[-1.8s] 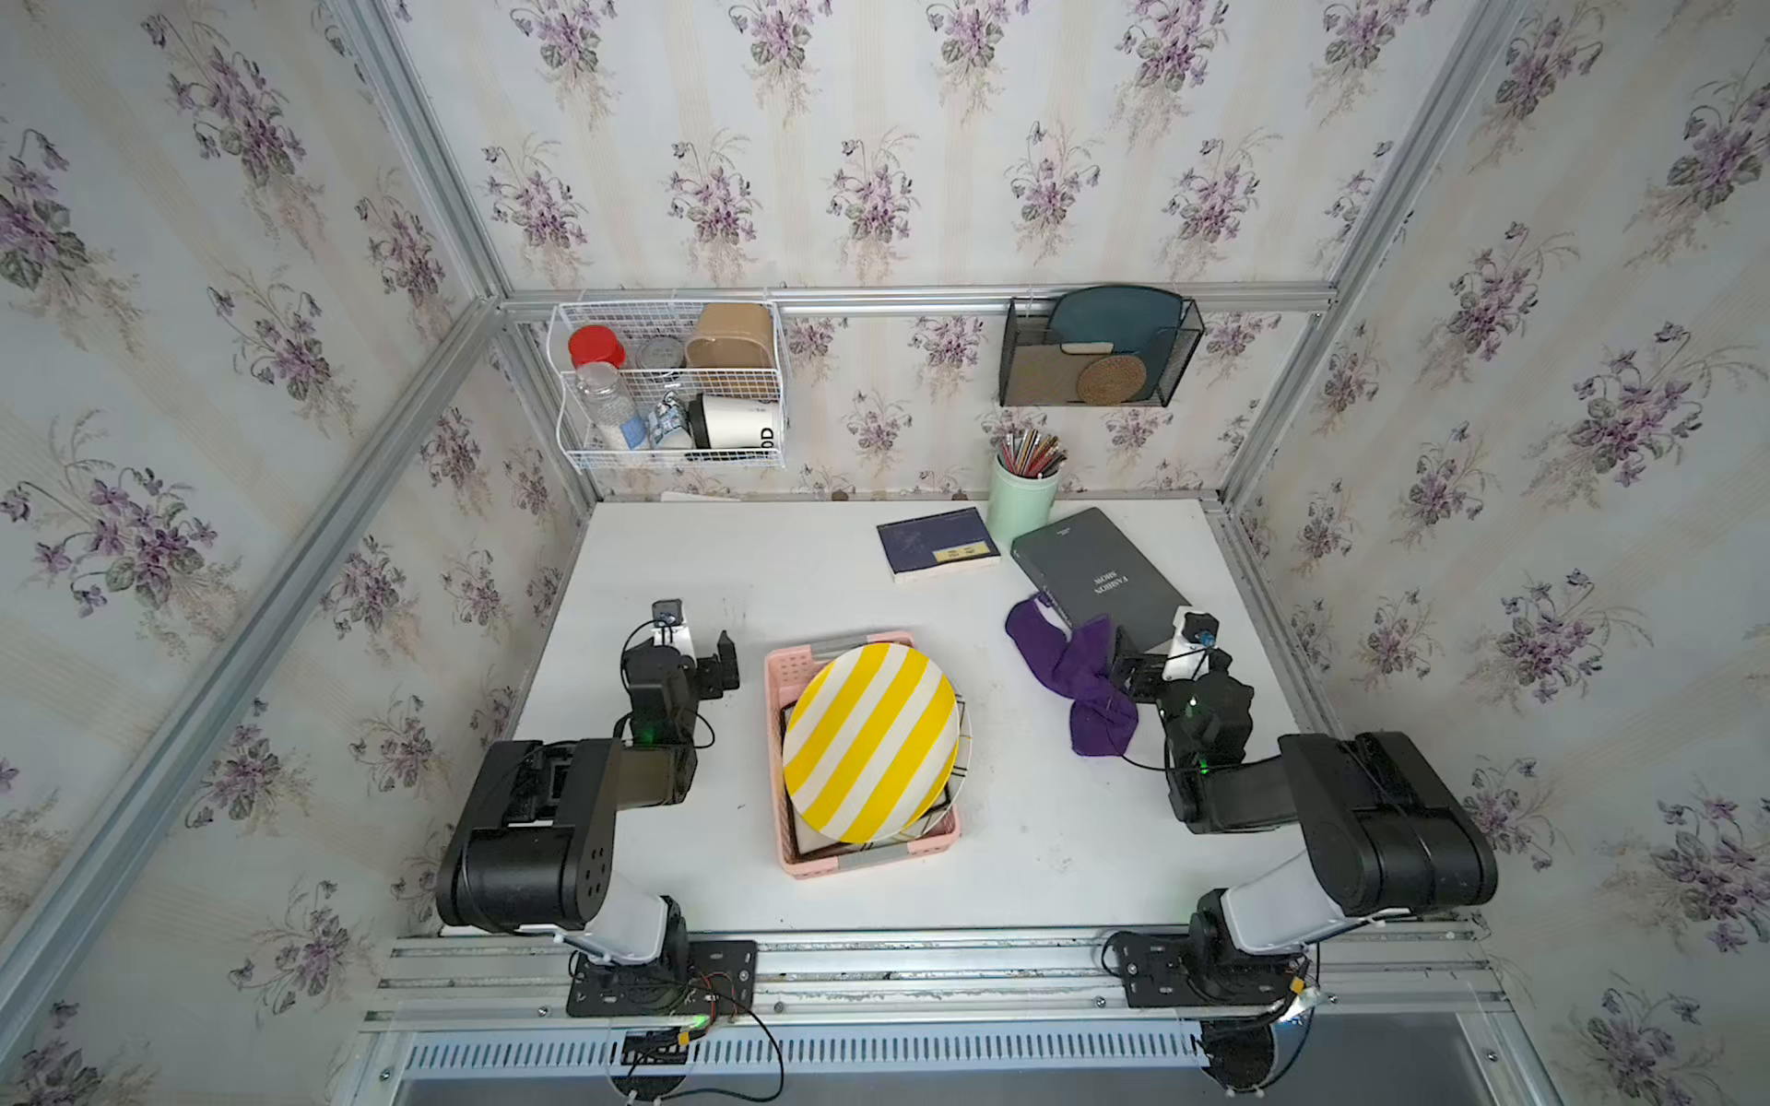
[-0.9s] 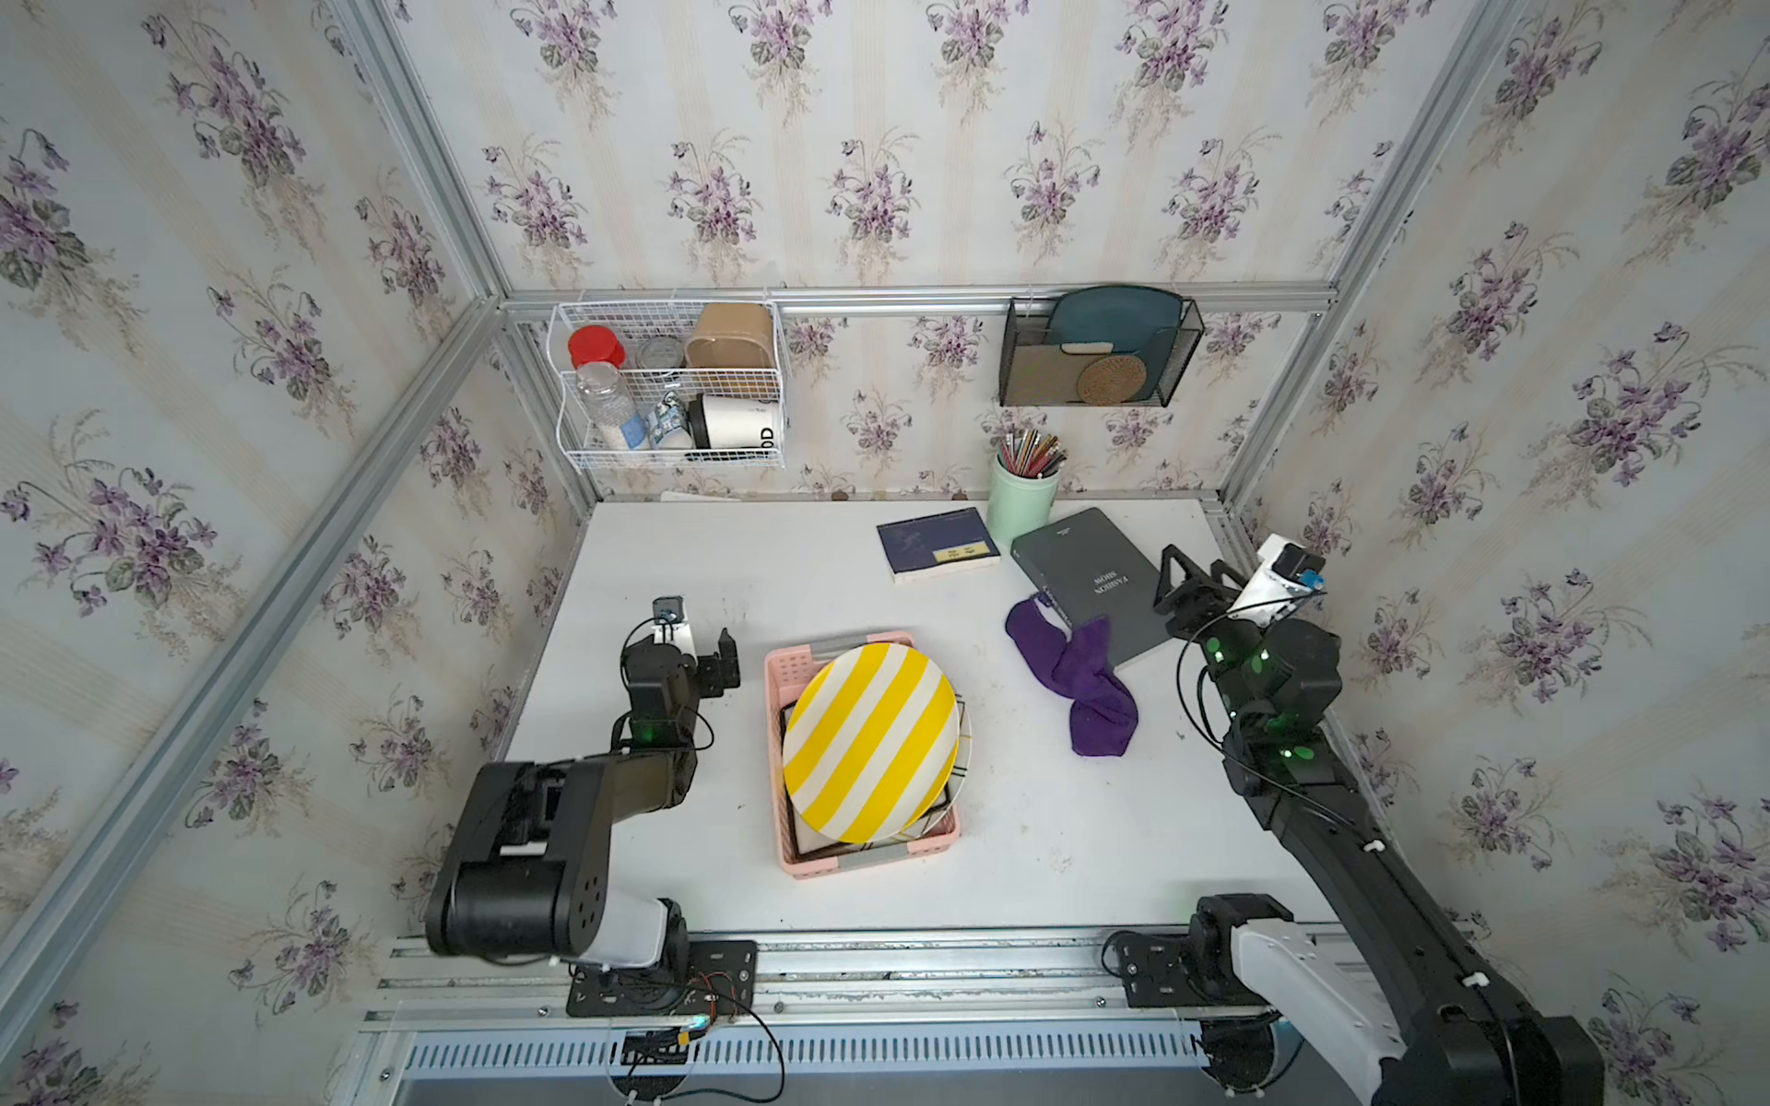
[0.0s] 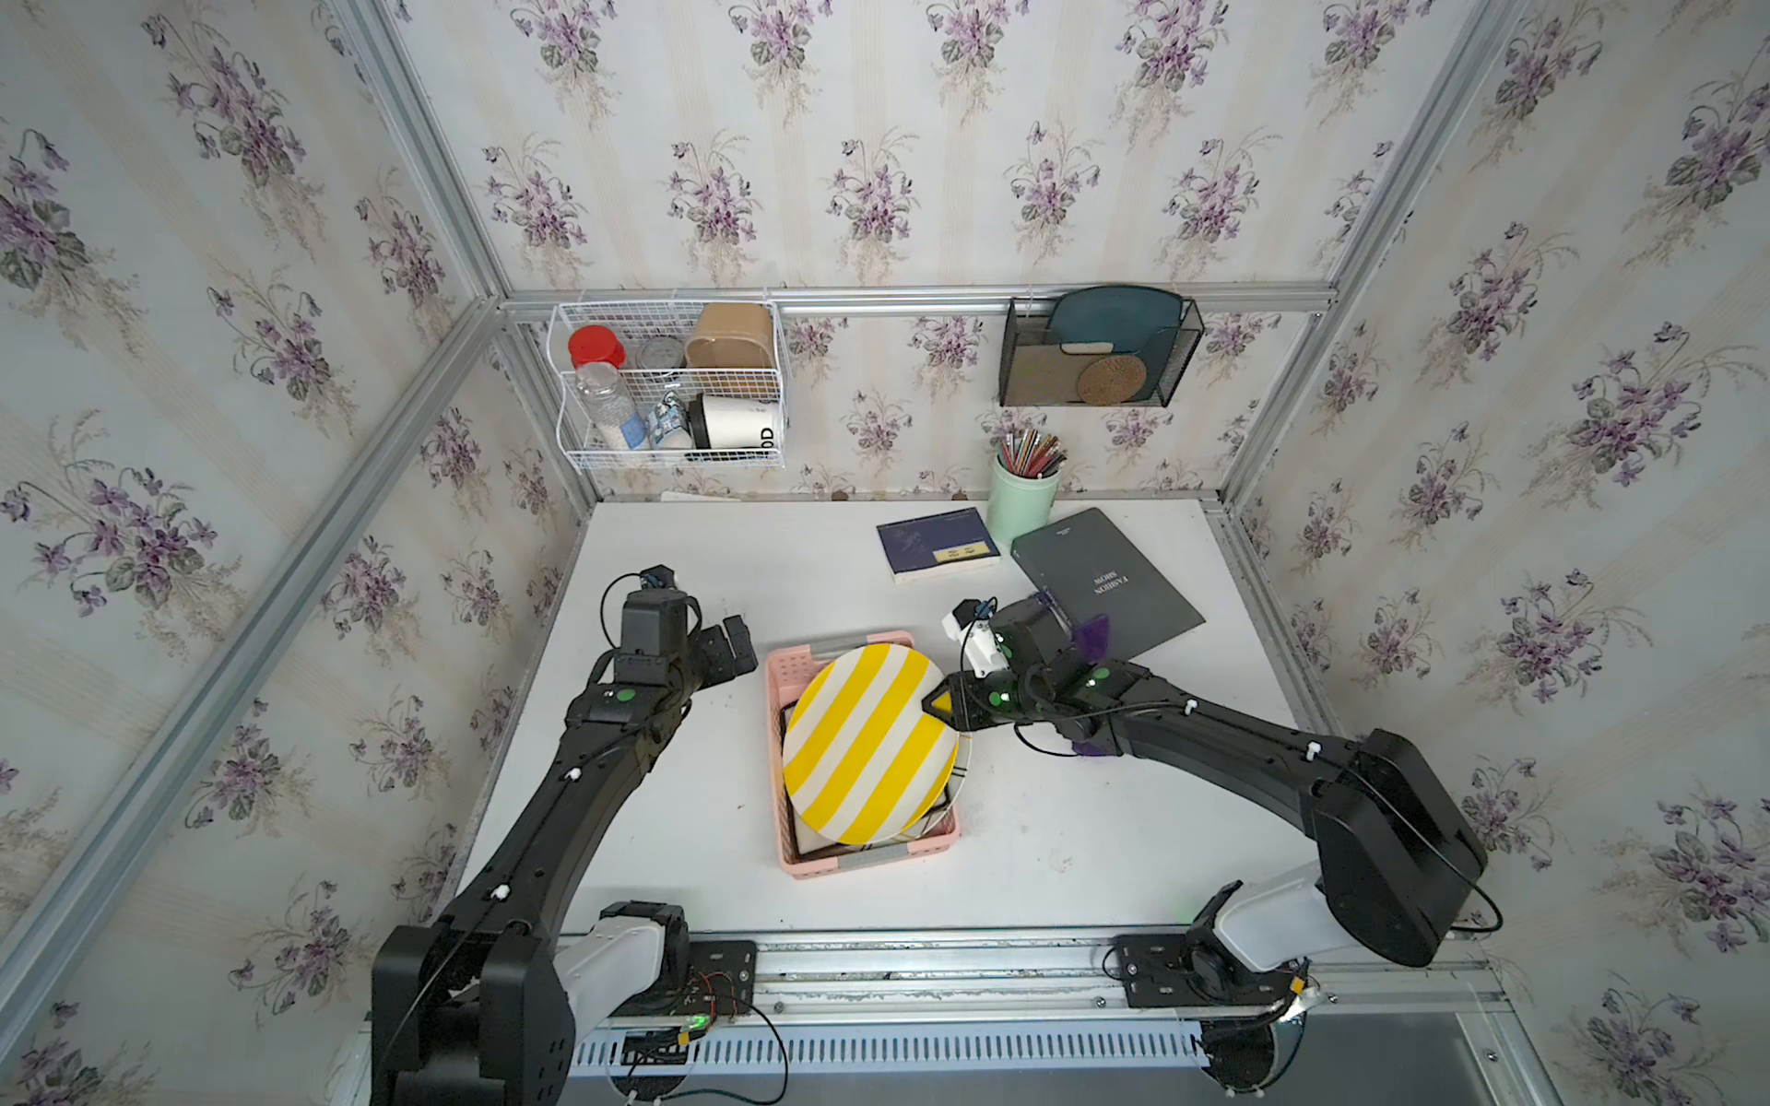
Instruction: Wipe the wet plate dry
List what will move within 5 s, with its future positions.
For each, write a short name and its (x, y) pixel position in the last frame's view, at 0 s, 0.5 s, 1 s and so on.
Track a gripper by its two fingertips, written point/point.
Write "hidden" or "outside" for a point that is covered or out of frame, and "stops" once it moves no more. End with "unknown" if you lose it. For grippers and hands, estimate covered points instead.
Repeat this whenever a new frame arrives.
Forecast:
yellow striped round plate: (871, 744) (880, 663) (1010, 639) (1170, 629) (1206, 616) (1160, 581) (1139, 541) (1134, 514) (1102, 502) (1055, 512) (1010, 525)
purple cloth: (1076, 672) (1076, 672) (1086, 684) (1098, 699) (1083, 685) (1073, 618) (1080, 568) (1100, 575) (1082, 539) (959, 511) (919, 486)
robot's left gripper: (681, 653)/(747, 634) (721, 631)/(788, 617) (939, 602)/(1007, 613) (1031, 643)/(1089, 664) (1088, 704)/(1088, 704) (1074, 493)/(1079, 495) (1064, 588)/(1068, 590) (1105, 604)/(1109, 606) (1104, 565)/(1108, 567) (990, 538)/(994, 538) (940, 513)/(943, 513)
robot's right gripper: (923, 705)/(937, 703) (932, 656)/(935, 655) (1212, 530)/(1216, 534) (1291, 635)/(1294, 641) (1286, 650)/(1291, 655) (1202, 614)/(1204, 618) (1211, 586)/(1211, 590) (1208, 548)/(1208, 551) (1173, 536)/(1173, 539) (1120, 544)/(1121, 547) (1073, 544)/(1075, 545)

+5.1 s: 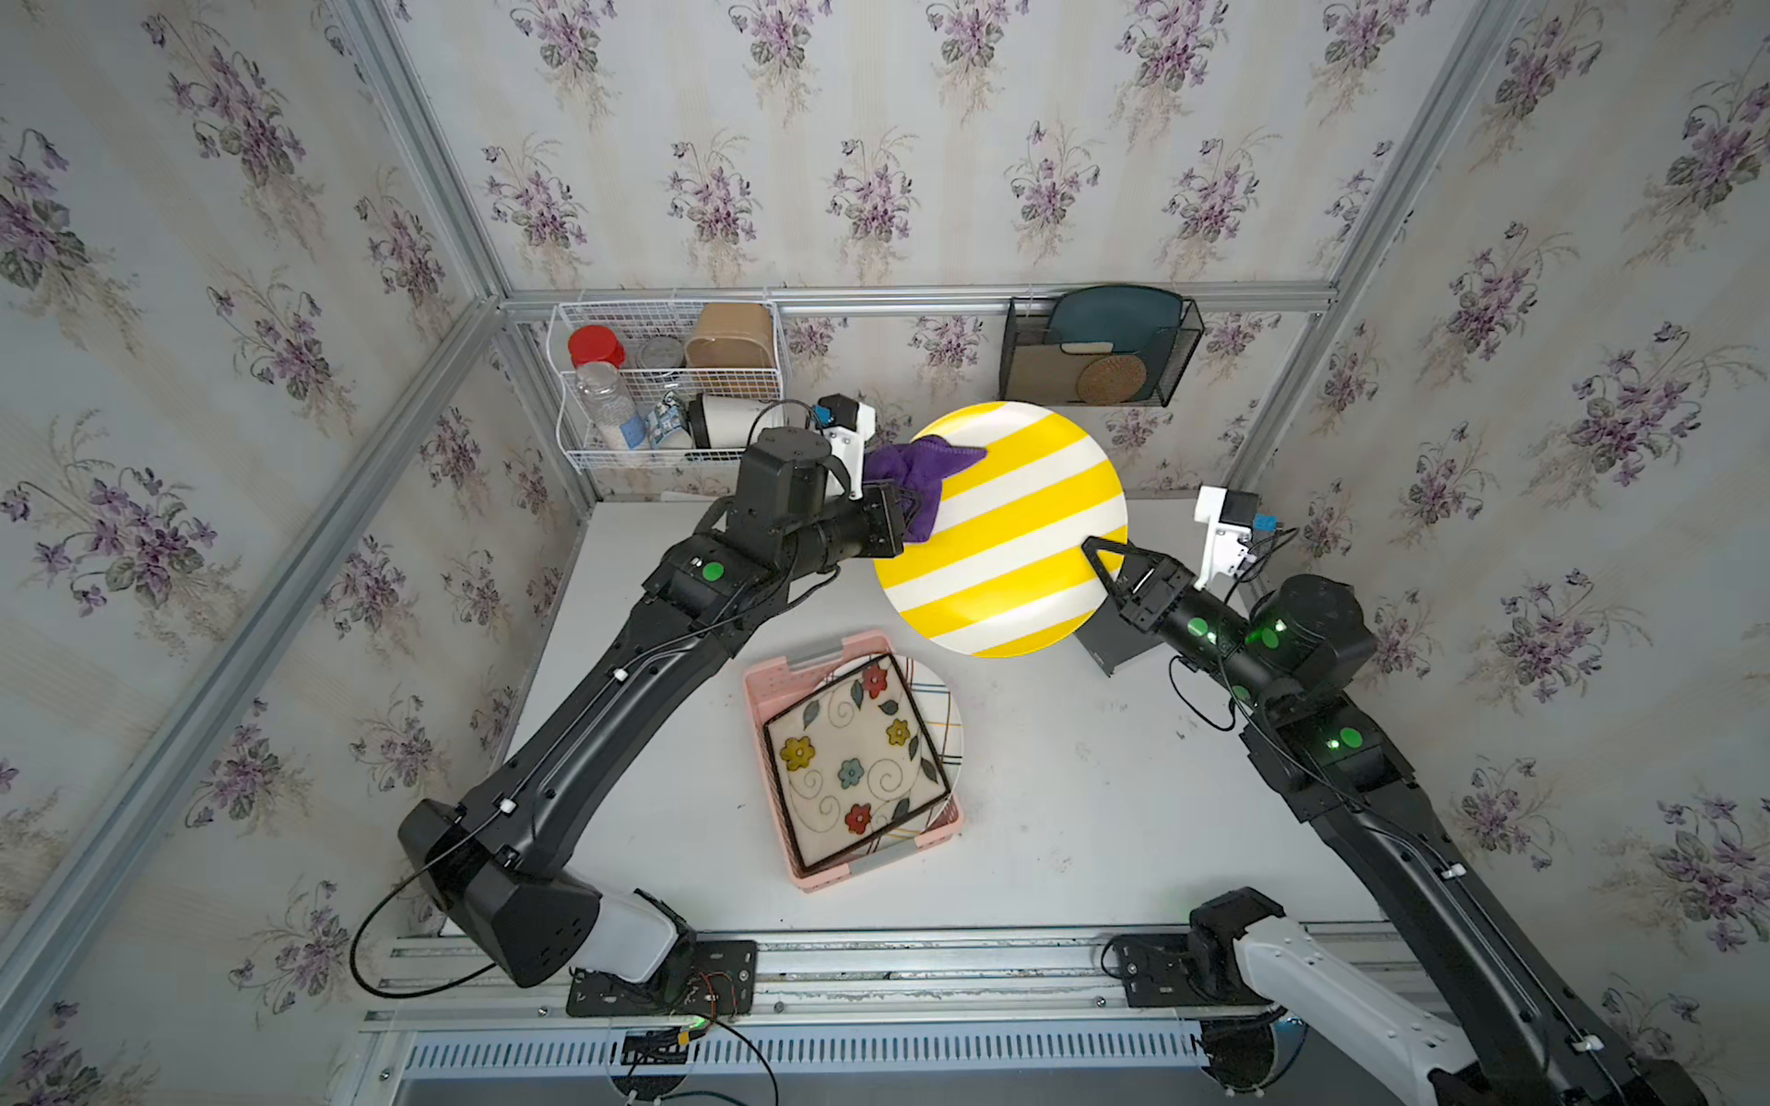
yellow striped round plate: (1001, 528) (978, 539) (998, 516) (1011, 502) (1002, 525) (1055, 450) (1116, 361) (1086, 333) (1111, 266) (1143, 241) (1100, 281)
purple cloth: (915, 481) (994, 493) (1038, 503) (1052, 542) (961, 486) (951, 435) (954, 386) (990, 298) (1074, 387) (1119, 393) (1087, 359)
robot's left gripper: (919, 501)/(923, 501) (975, 478)/(978, 478) (1045, 518)/(1049, 519) (1078, 571)/(1081, 572) (957, 504)/(960, 504) (1016, 476)/(1019, 477) (945, 367)/(946, 365) (990, 309)/(989, 307) (1092, 354)/(1090, 352) (1111, 312)/(1109, 310) (1102, 315)/(1100, 313)
robot's right gripper: (1085, 542)/(1087, 543) (1063, 549)/(1065, 550) (1077, 529)/(1079, 531) (1101, 512)/(1102, 514) (1098, 530)/(1099, 532) (1130, 497)/(1130, 499) (1224, 407)/(1220, 409) (1142, 414)/(1136, 416) (1224, 304)/(1218, 305) (1177, 339)/(1170, 339) (1183, 351)/(1177, 353)

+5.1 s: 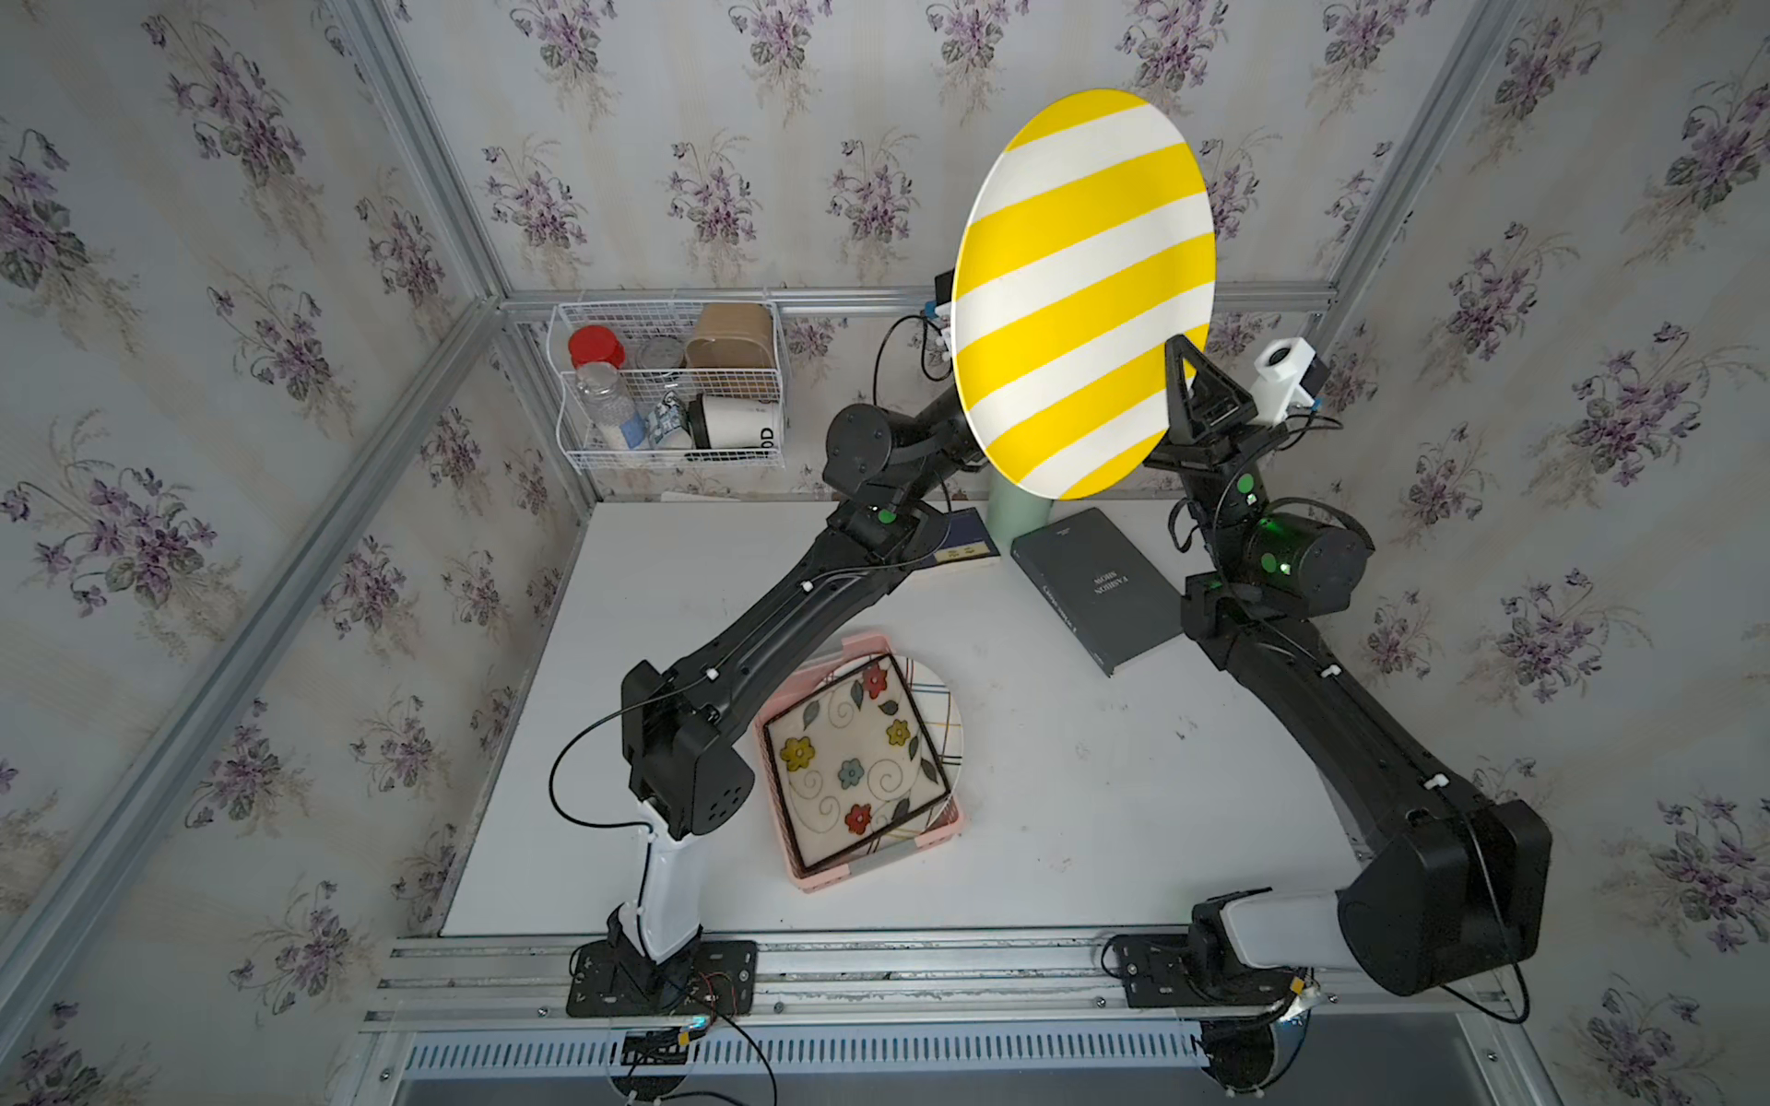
yellow striped round plate: (1084, 296) (1131, 213) (1057, 329) (1148, 213) (1047, 333) (963, 430) (950, 435) (922, 483) (898, 524) (959, 471) (1059, 416)
purple cloth: (1073, 348) (1051, 382) (1012, 252) (1067, 453) (913, 461) (907, 502) (936, 507) (911, 483) (926, 472) (968, 504) (911, 420)
robot's left gripper: (1114, 312)/(1112, 309) (1056, 324)/(1054, 322) (1033, 249)/(1029, 247) (1065, 424)/(1066, 422) (936, 426)/(940, 427) (975, 472)/(979, 473) (976, 472)/(980, 473) (913, 425)/(917, 426) (942, 416)/(946, 416) (1001, 462)/(1005, 462) (910, 409)/(913, 408)
robot's right gripper: (1171, 339)/(1165, 340) (1214, 269)/(1209, 270) (1125, 380)/(1120, 380) (1238, 267)/(1233, 268) (1146, 348)/(1146, 351) (1064, 414)/(1065, 416) (1039, 415)/(1040, 418) (1023, 442)/(1025, 444) (1003, 466)/(1004, 467) (1074, 447)/(1075, 449) (1163, 426)/(1162, 428)

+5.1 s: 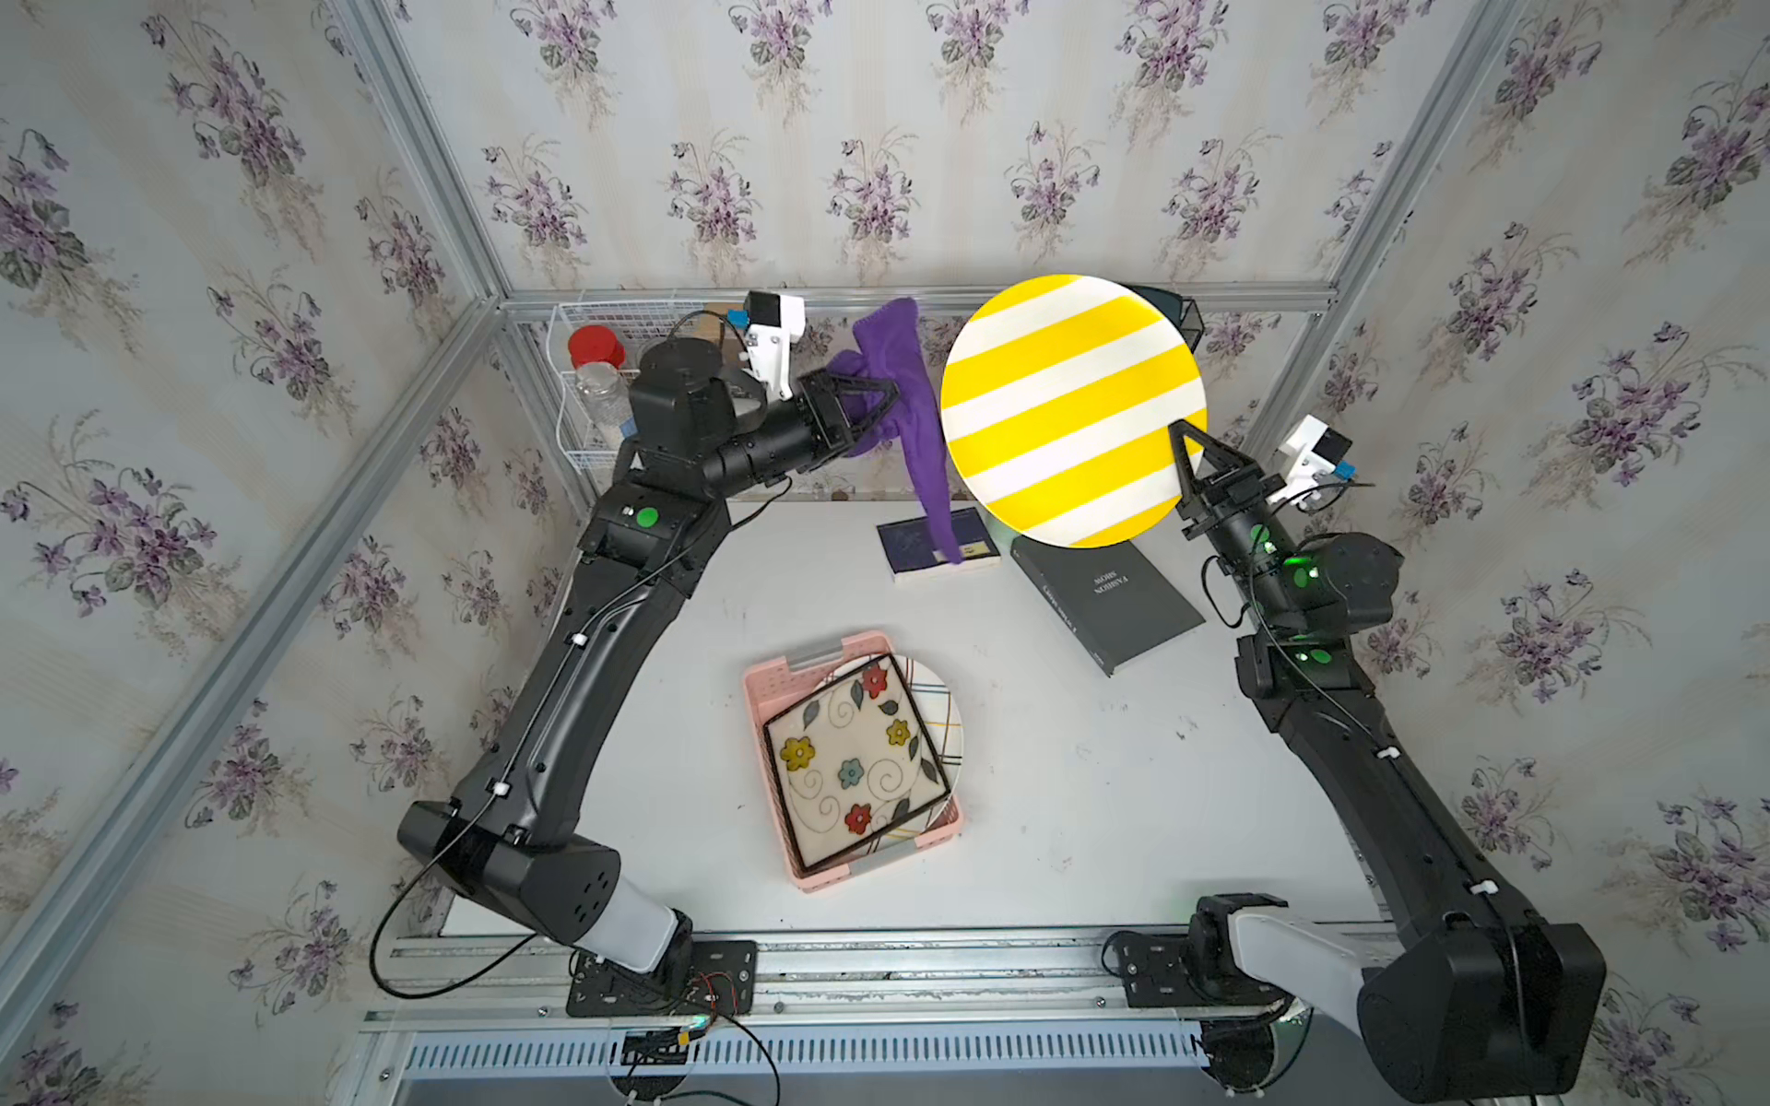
yellow striped round plate: (1073, 409) (1045, 395) (1106, 271) (1057, 282) (1109, 249) (1097, 254) (1048, 380) (979, 457) (943, 487) (957, 526) (1057, 504)
purple cloth: (902, 406) (940, 312) (1073, 390) (1012, 326) (1025, 335) (1051, 404) (907, 421) (949, 506) (950, 504) (936, 475) (848, 490)
robot's left gripper: (898, 392)/(900, 391) (954, 300)/(953, 297) (1064, 329)/(1063, 326) (1069, 298)/(1068, 295) (1011, 276)/(1008, 274) (1034, 369)/(1033, 366) (937, 416)/(941, 415) (1036, 513)/(1039, 513) (1011, 483)/(1015, 483) (1011, 445)/(1015, 444) (848, 488)/(852, 487)
robot's right gripper: (1174, 424)/(1172, 427) (1137, 410)/(1133, 412) (1199, 301)/(1194, 302) (1149, 311)/(1144, 312) (1156, 319)/(1151, 321) (1230, 265)/(1225, 267) (1142, 378)/(1141, 381) (1044, 441)/(1045, 444) (1028, 452)/(1029, 455) (1022, 472)/(1025, 474) (1155, 497)/(1156, 499)

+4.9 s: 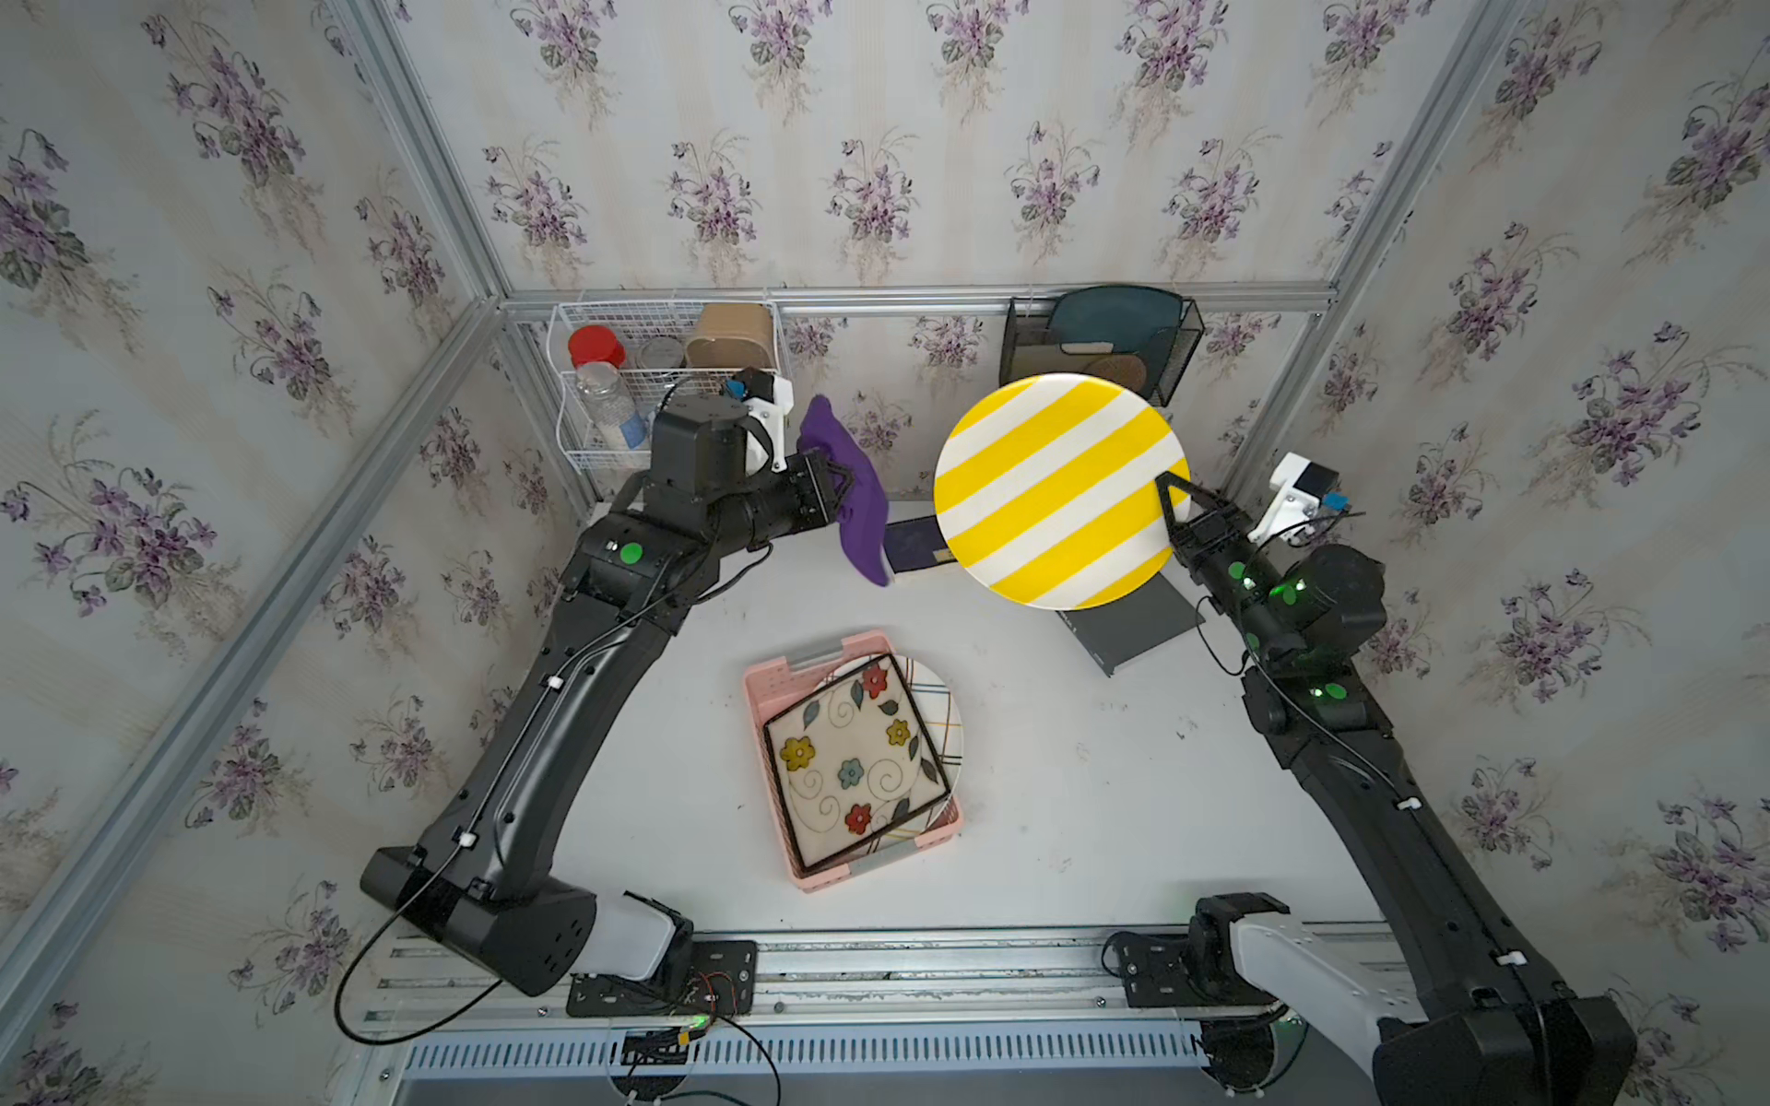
yellow striped round plate: (1062, 492) (1026, 580) (999, 647) (990, 675) stops
purple cloth: (846, 487) (858, 514) (860, 533) (839, 559) (786, 674) (760, 733) (775, 701) (825, 650) (874, 618) (889, 582) (856, 562)
square floral plate: (855, 760) (855, 760) (855, 760) (855, 760) (855, 760) (856, 759) (866, 747) (886, 687) (913, 611) (948, 570) (956, 583)
robot's left gripper: (853, 470)/(856, 469) (859, 511)/(862, 511) (859, 514)/(862, 513) (843, 530)/(847, 529) (752, 651)/(756, 650) (756, 703)/(760, 702) (755, 686)/(759, 685) (840, 643)/(843, 643) (916, 639)/(919, 640) (993, 601)/(997, 602) (953, 544)/(956, 544)
robot's right gripper: (1163, 468)/(1164, 470) (1120, 576)/(1122, 579) (1066, 629)/(1069, 632) (1049, 645)/(1082, 670) (1015, 592)/(1025, 595) (907, 702)/(927, 698) (881, 724)/(890, 723) (900, 624)/(906, 624) (966, 558)/(972, 562) (993, 560)/(999, 565) (980, 563)/(985, 567)

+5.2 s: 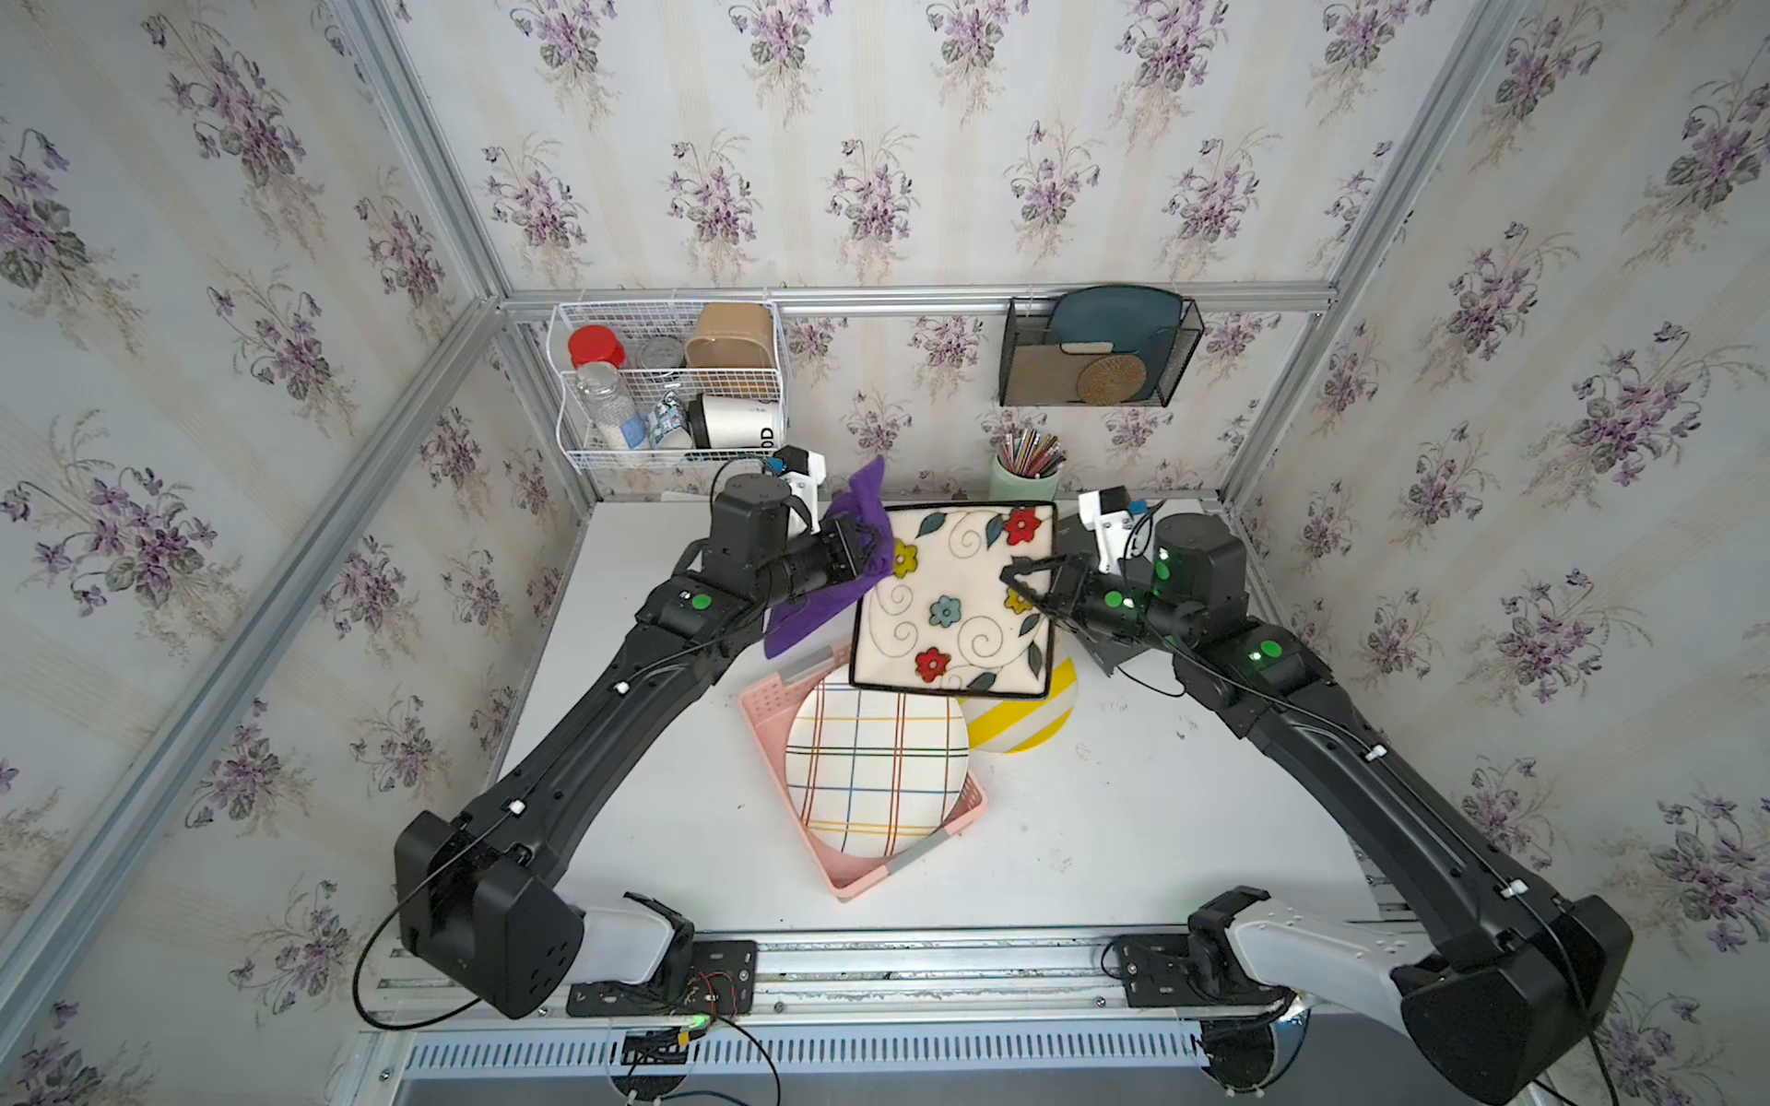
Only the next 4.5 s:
purple cloth: (838, 559) (920, 523) (949, 509) (954, 472) (950, 418) (954, 352) (1001, 345) (1042, 382) (990, 416) (919, 473)
square floral plate: (954, 597) (954, 581) (967, 563) (1030, 476) (1075, 385) (1015, 359) (1095, 283) (1092, 261) (1052, 307) (1017, 382)
robot's left gripper: (879, 538)/(882, 537) (919, 520)/(922, 520) (973, 517)/(976, 517) (965, 546)/(968, 546) (914, 360)/(914, 358) (983, 324)/(981, 322) (984, 274)/(981, 272) (1019, 313)/(1017, 310) (1054, 400)/(1054, 398) (949, 453)/(953, 454)
robot's right gripper: (1003, 570)/(1007, 575) (1002, 560)/(1006, 564) (1014, 548)/(1017, 552) (1069, 520)/(1070, 527) (1147, 393)/(1140, 397) (1076, 365)/(1066, 368) (1111, 344)/(1099, 347) (1127, 346)/(1115, 349) (1164, 287)/(1152, 287) (1062, 392)/(1060, 397)

